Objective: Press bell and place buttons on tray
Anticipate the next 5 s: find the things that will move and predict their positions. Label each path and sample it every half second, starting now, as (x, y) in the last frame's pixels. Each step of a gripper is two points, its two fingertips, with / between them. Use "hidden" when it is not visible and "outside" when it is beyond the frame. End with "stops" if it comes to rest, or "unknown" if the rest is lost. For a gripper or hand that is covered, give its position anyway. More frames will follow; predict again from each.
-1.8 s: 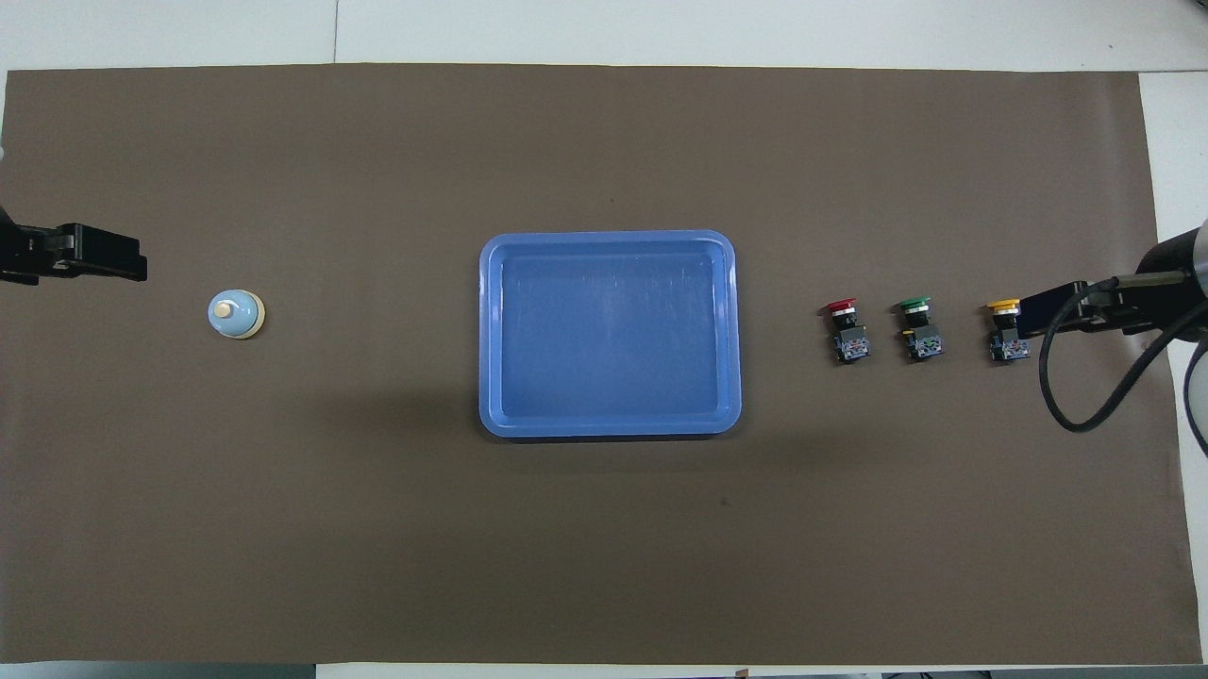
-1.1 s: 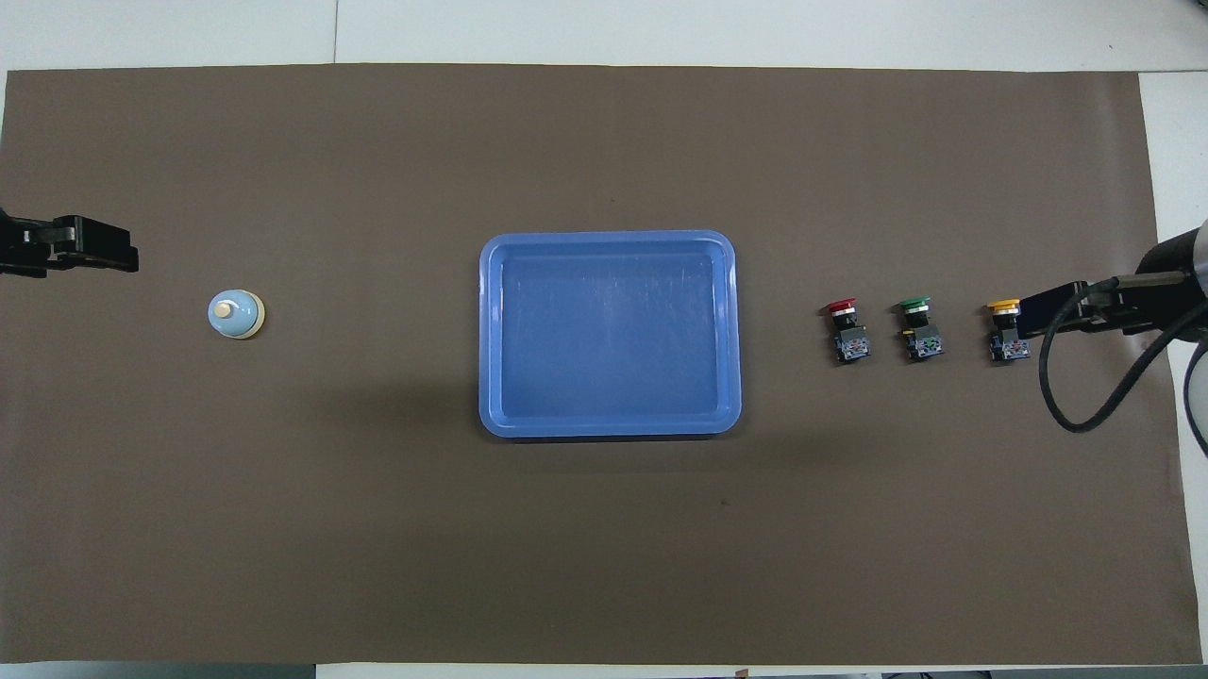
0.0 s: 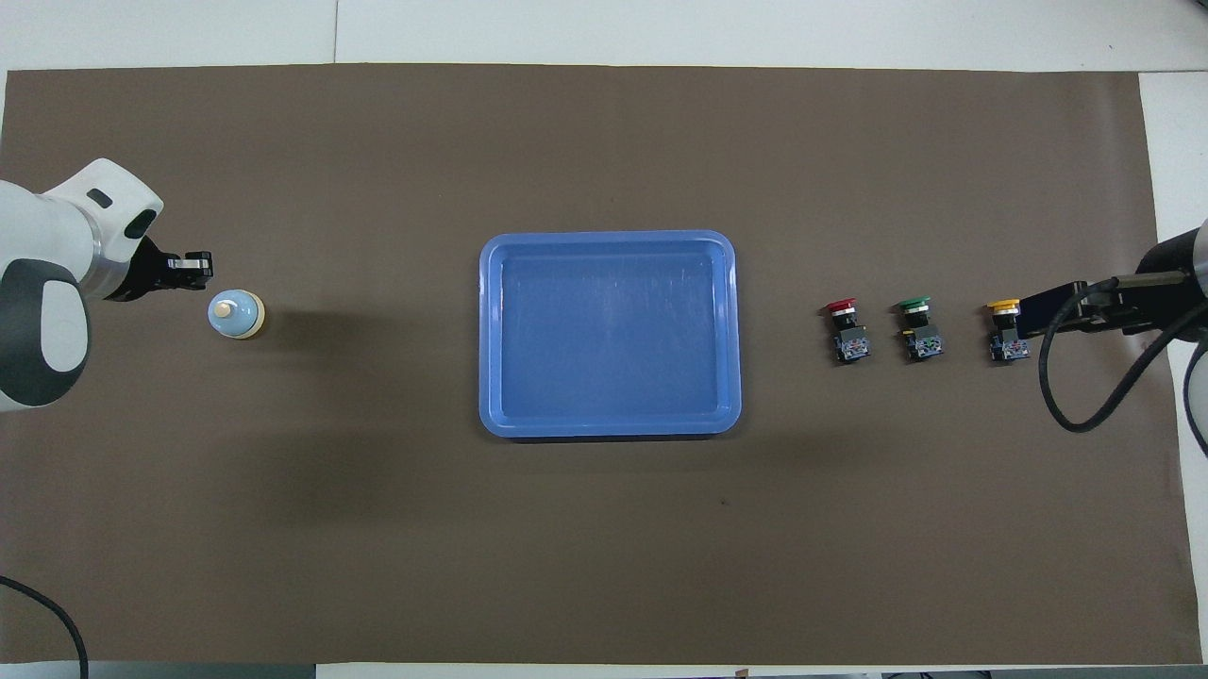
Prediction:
robot's left gripper: (180, 275)/(179, 275) (204, 291)/(203, 291) (204, 294)/(203, 294) (158, 269)/(125, 273) (150, 305)/(50, 313) (148, 316)/(43, 321) stops

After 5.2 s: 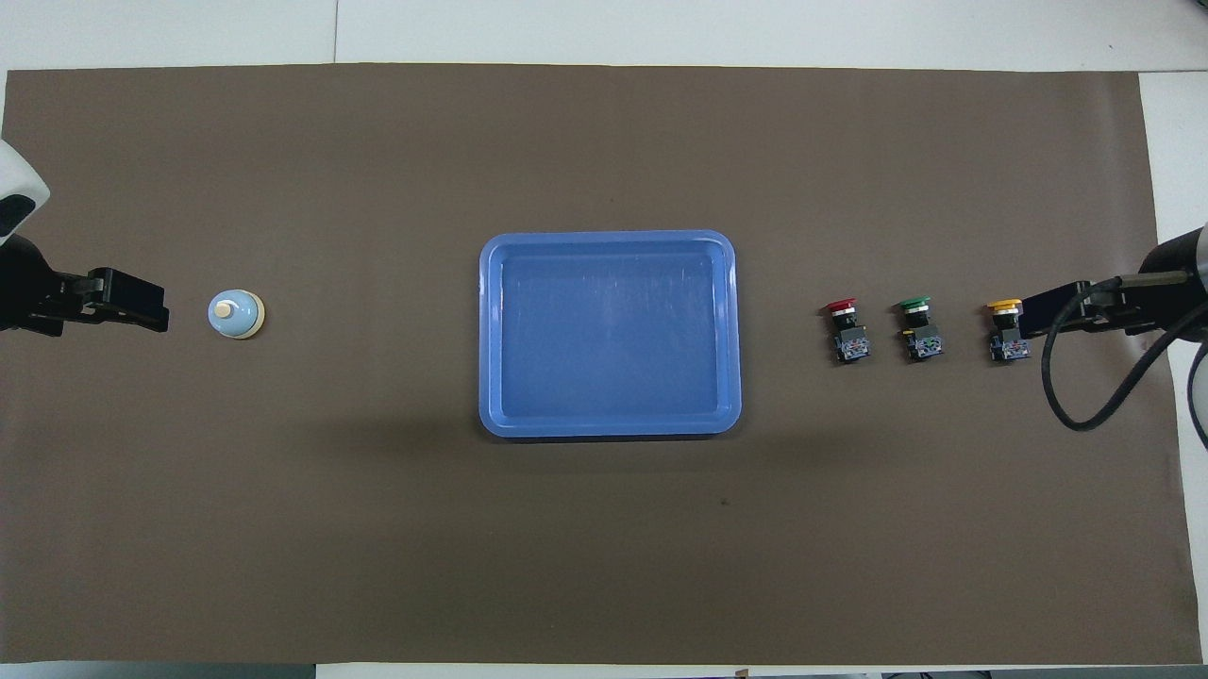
yellow push button: (1008, 330) (1008, 330) (1008, 330) (1008, 330) (1008, 330) (1008, 330) (1009, 329) (959, 310) (861, 274) hidden hidden
robot's right gripper: (1127, 322)/(1028, 326) (1179, 318)/(1084, 317) (1146, 317)/(1067, 318) (1094, 330)/(1022, 333) (1071, 337)/(1003, 344) (1056, 333)/(991, 343) (1041, 338)/(990, 344) (1024, 322)/(995, 326) (912, 272)/(881, 274) (708, 288)/(677, 285) (689, 324)/(660, 321)

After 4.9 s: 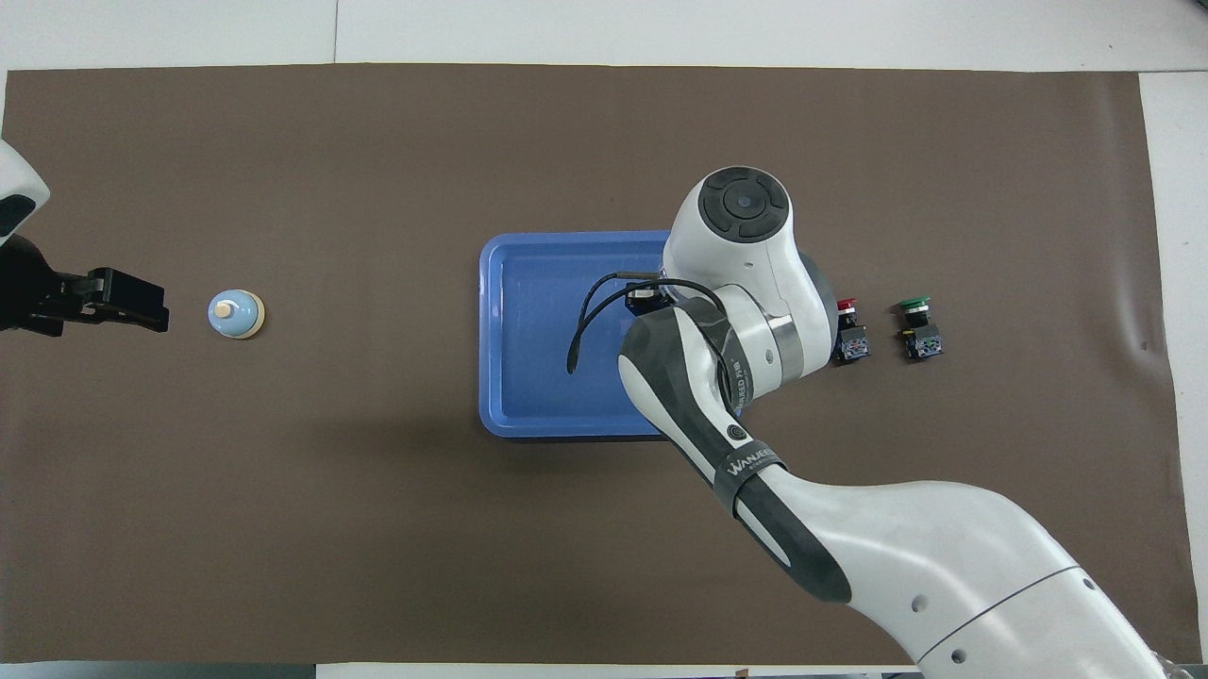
green push button: (919, 328) (919, 328) (919, 328) hidden (919, 328) (919, 328) (919, 328) (916, 328) (887, 298) (797, 270) hidden
robot's right gripper: (687, 320)/(658, 317) (684, 340)/(656, 334) (720, 332)/(651, 326) (917, 280)/(842, 285) (967, 294)/(898, 298) (959, 318)/(893, 327) (950, 324)/(887, 333) (927, 333)/(897, 338) (919, 297)/(889, 303) (761, 279)/(727, 280) (624, 314)/(593, 311)

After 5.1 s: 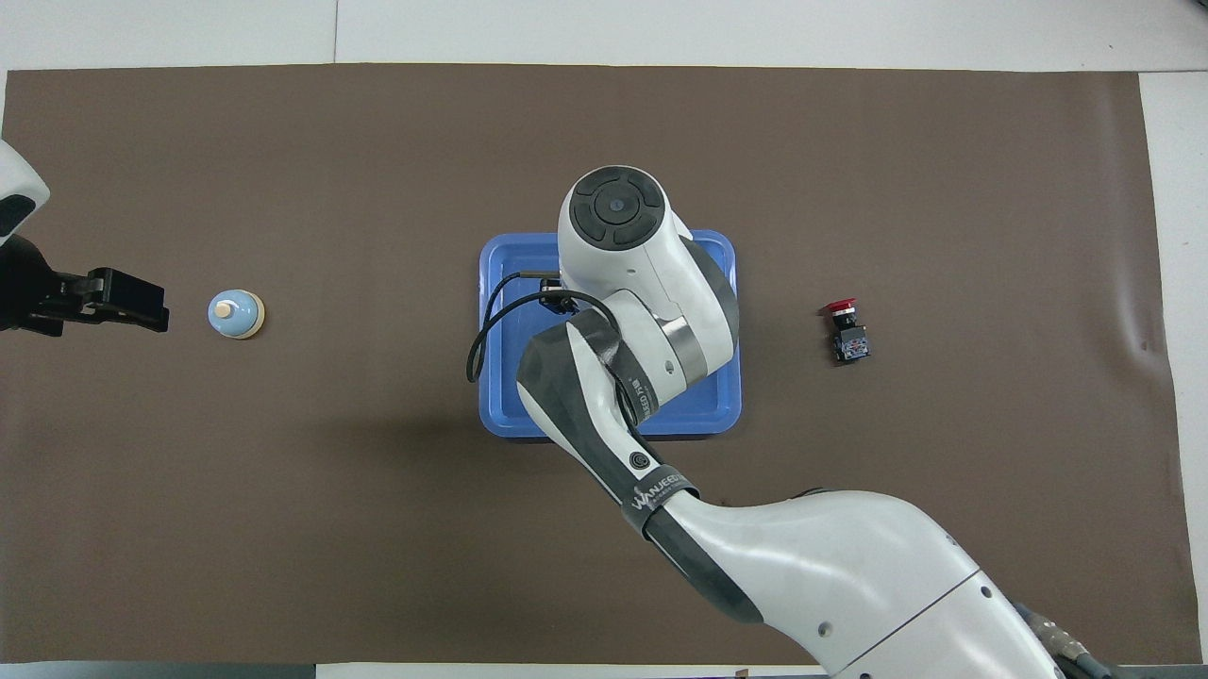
robot's right gripper: (615, 315)/(584, 312) (600, 338)/(570, 335) (614, 336)/(585, 332) (641, 327)/(578, 318) (782, 276)/(707, 270) (909, 295)/(835, 302) (897, 328)/(829, 332) (892, 339)/(825, 342) (884, 330)/(819, 333) (877, 333)/(819, 336) (856, 334)/(828, 334)

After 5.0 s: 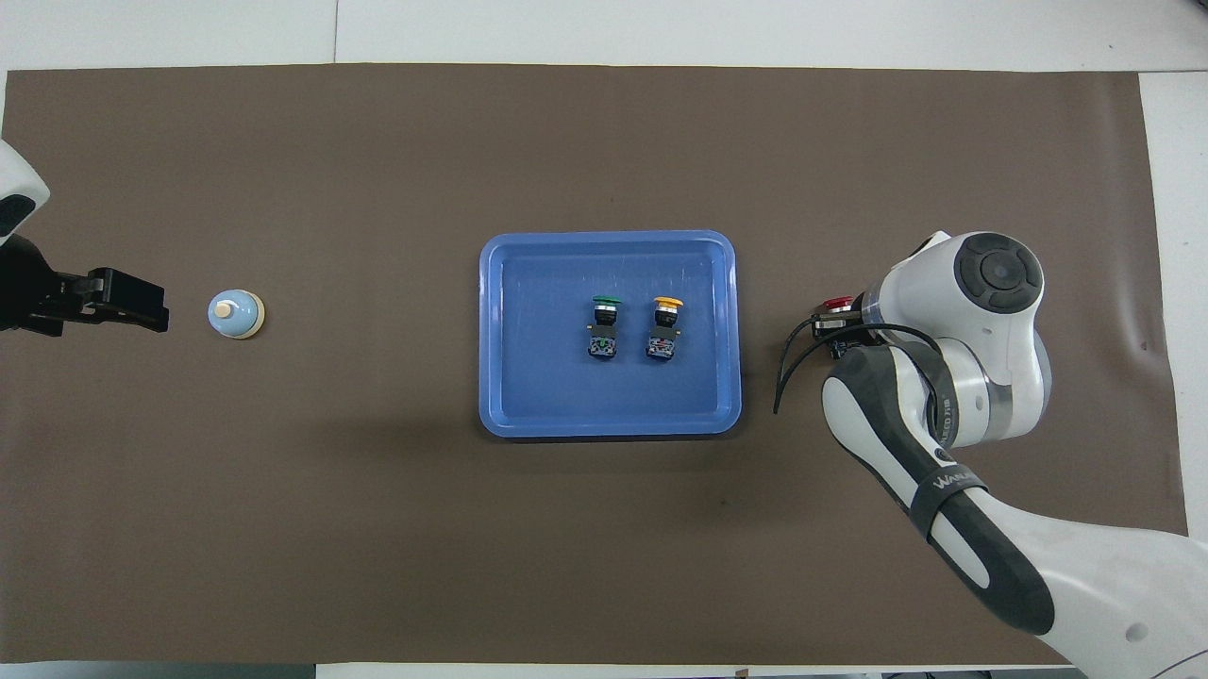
red push button: (844, 326) (795, 290) hidden hidden hidden hidden hidden (544, 328) stops
robot's right gripper: (856, 333)/(828, 334) (803, 298)/(772, 299) (676, 289)/(644, 287) (602, 314)/(572, 310) (571, 334)/(542, 330) (562, 334)/(526, 329) (583, 333)/(517, 324) (669, 278)/(594, 266) (876, 250)/(787, 249) (1025, 289)/(929, 298) (1082, 295)/(984, 301)

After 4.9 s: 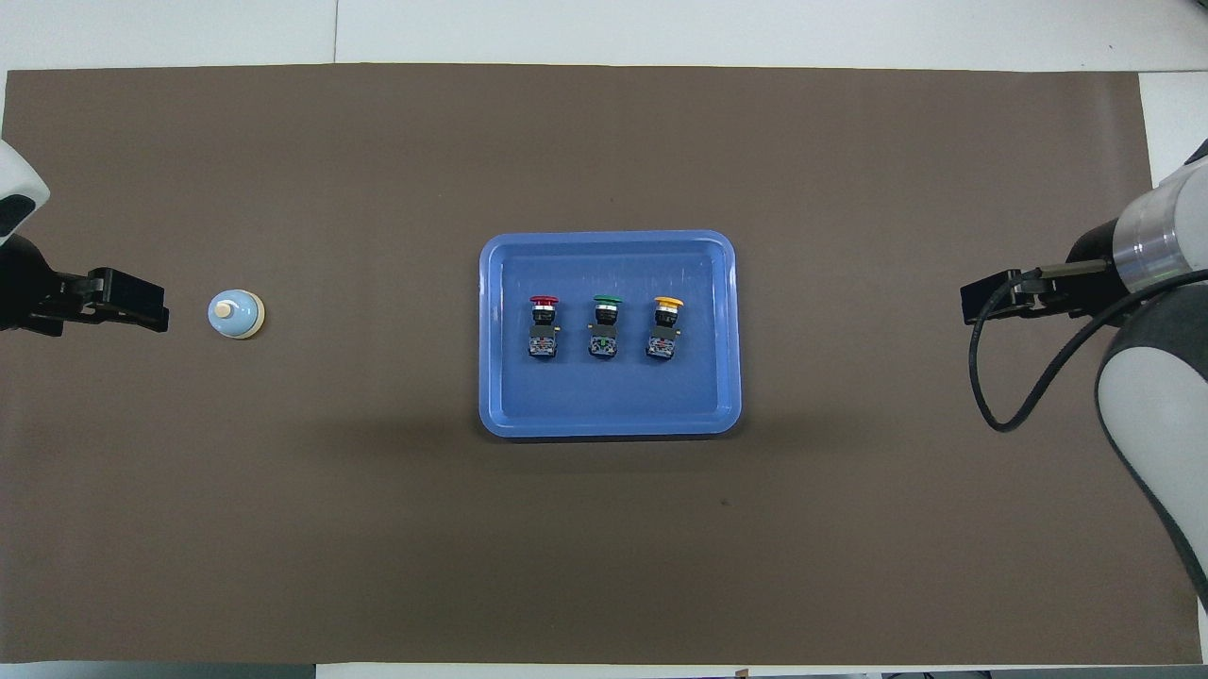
robot's right gripper: (1070, 305)/(972, 311) (1102, 275)/(1000, 279) (1128, 287)/(1026, 287) (1143, 294)/(1040, 292) (1142, 308)/(1038, 307) stops

